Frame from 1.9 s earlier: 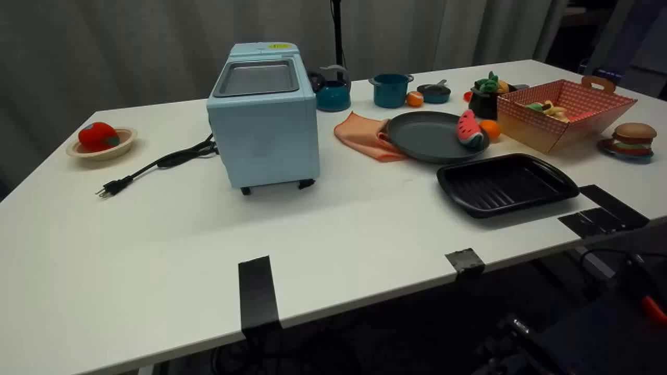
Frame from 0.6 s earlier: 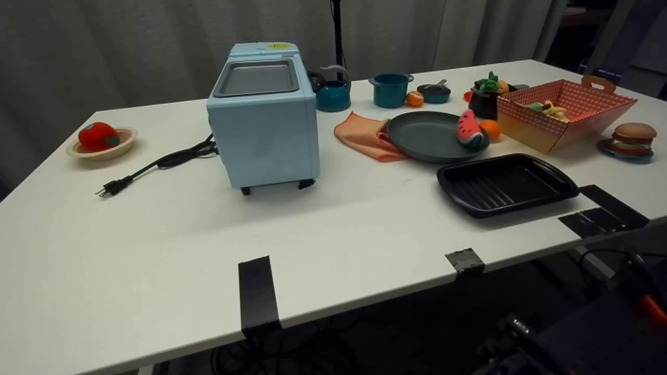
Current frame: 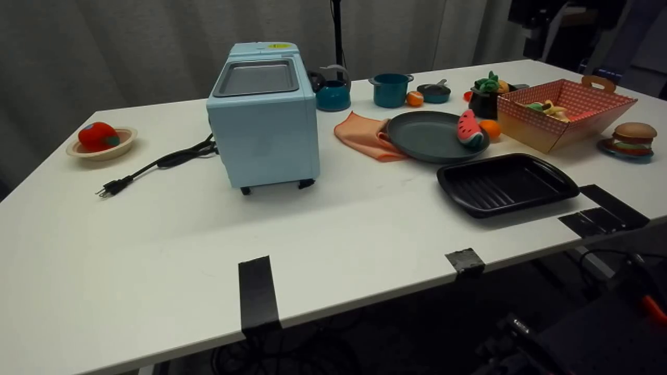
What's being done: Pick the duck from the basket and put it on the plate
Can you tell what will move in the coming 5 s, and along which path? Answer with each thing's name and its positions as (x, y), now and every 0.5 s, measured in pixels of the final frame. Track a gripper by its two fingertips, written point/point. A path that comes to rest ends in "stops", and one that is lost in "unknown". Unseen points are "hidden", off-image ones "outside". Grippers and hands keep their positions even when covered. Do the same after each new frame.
gripper: (604, 28)/(537, 56) (576, 73)/(523, 92) (574, 75)/(525, 91) (591, 74)/(542, 87) (606, 75)/(556, 87) (600, 84)/(550, 96) (594, 99)/(546, 108) (586, 113)/(540, 117) (586, 119)/(542, 121) (574, 123)/(548, 123) (559, 117)/(555, 117)

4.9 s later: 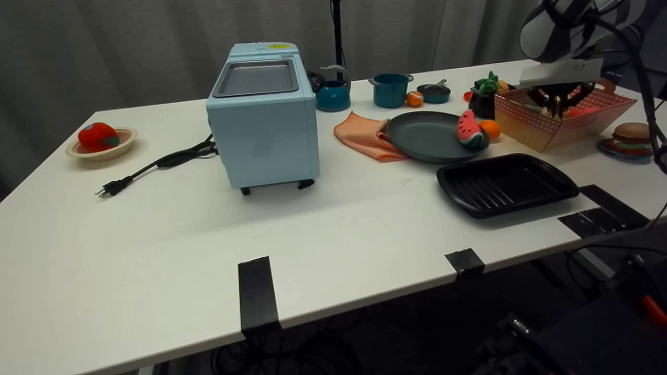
yellow plush duck: (553, 114) (554, 93) (540, 60) (510, 38) (472, 40) (450, 62) (439, 88) (438, 111) (436, 134) (436, 141) (436, 141)
gripper: (560, 118)/(555, 118) (559, 96)/(556, 96) (550, 60)/(547, 59) (512, 39)/(509, 38) (472, 40)/(470, 40) (450, 65)/(447, 64) (449, 87)/(438, 86) (473, 85)/(436, 81) (501, 75)/(456, 72) (506, 72)/(461, 68) (506, 72)/(461, 68)

